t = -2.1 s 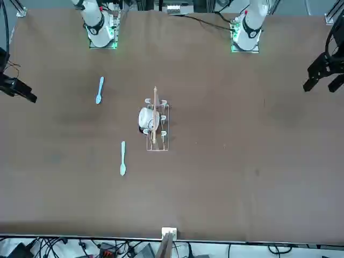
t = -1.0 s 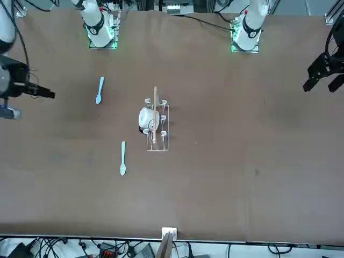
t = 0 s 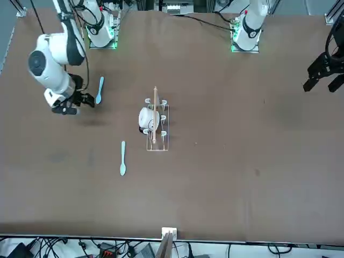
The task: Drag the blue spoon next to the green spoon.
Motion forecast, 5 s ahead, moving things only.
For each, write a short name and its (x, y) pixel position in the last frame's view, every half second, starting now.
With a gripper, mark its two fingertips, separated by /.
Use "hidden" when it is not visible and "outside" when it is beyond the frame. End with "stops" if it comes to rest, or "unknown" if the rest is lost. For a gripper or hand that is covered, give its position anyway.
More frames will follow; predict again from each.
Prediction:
blue spoon: (100, 91) (100, 91) (100, 91) (100, 91) (100, 91) (104, 90) (105, 90) (104, 91) (103, 93) (100, 100) (96, 114)
left gripper: (94, 106)/(94, 99) (102, 103)/(102, 95) (104, 98)/(104, 91) (105, 95)/(104, 88) (104, 94)/(104, 87) (107, 93)/(108, 87) (108, 93)/(109, 87) (107, 93)/(107, 87) (105, 95)/(106, 89) (102, 102)/(103, 94) (98, 116)/(99, 107)

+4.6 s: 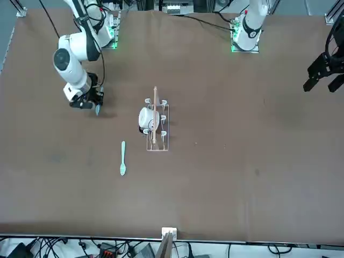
blue spoon: (99, 102) (95, 118) (92, 137) (96, 152) (101, 158) (104, 158) (106, 159) stops
left gripper: (101, 104)/(103, 95) (97, 120)/(98, 111) (94, 139)/(96, 129) (98, 154)/(99, 145) (103, 160)/(104, 153) (107, 160)/(107, 154) (109, 161)/(109, 155) (110, 162)/(110, 155) (101, 161)/(100, 154) (87, 159)/(86, 151) (73, 152)/(71, 144)

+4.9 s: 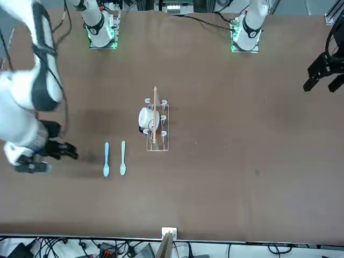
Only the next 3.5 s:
left gripper: (77, 158)/(75, 149) (59, 133)/(58, 126) (40, 109)/(41, 103) (35, 94)/(36, 89) (38, 92)/(40, 87) (38, 93)/(40, 88) (41, 94)/(42, 89) (44, 94)/(45, 89)

